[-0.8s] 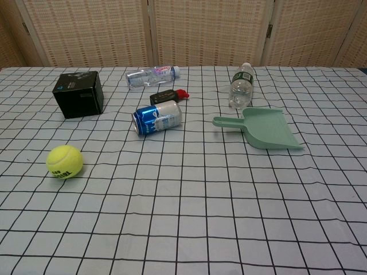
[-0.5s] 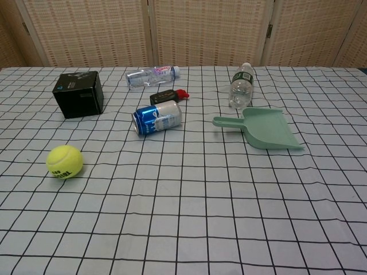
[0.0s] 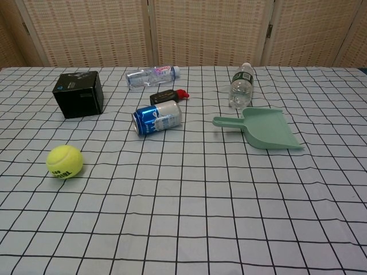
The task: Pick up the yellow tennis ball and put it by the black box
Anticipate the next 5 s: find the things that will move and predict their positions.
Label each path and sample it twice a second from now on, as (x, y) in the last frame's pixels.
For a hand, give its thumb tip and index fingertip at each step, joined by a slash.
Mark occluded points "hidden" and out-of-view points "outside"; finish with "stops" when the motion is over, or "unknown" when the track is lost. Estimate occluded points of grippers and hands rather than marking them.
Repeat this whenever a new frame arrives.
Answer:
yellow tennis ball: (65, 162) (65, 162) (65, 162) (65, 162) (65, 162) (65, 161) (70, 155) (75, 147) (75, 141) (73, 136) (74, 131)
five-fingered robot hand: outside outside (0, 201)/(6, 181) (0, 210)/(20, 196) (4, 218)/(41, 203) (15, 216)/(57, 200) (27, 206)/(64, 192) (39, 194)/(72, 182) (49, 184)/(80, 175) (46, 174)/(76, 167) (45, 166)/(71, 162)

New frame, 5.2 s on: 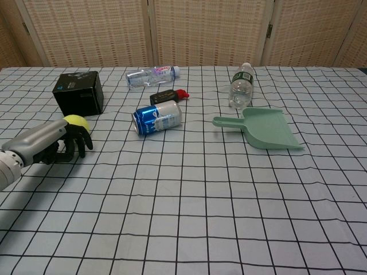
yellow tennis ball: (75, 129) (80, 122) (82, 117) (84, 108) hidden hidden (78, 105) (77, 104) (76, 105) hidden (76, 97)
five-fingered robot hand: (45, 163)/(69, 160) (60, 153)/(80, 151) (70, 141)/(88, 142) (99, 120)/(105, 116) (101, 128)/(114, 103) (102, 131)/(117, 101) (102, 127)/(117, 99) (97, 120)/(105, 104) (88, 122)/(86, 109) (88, 123)/(95, 102) (88, 120)/(84, 105)

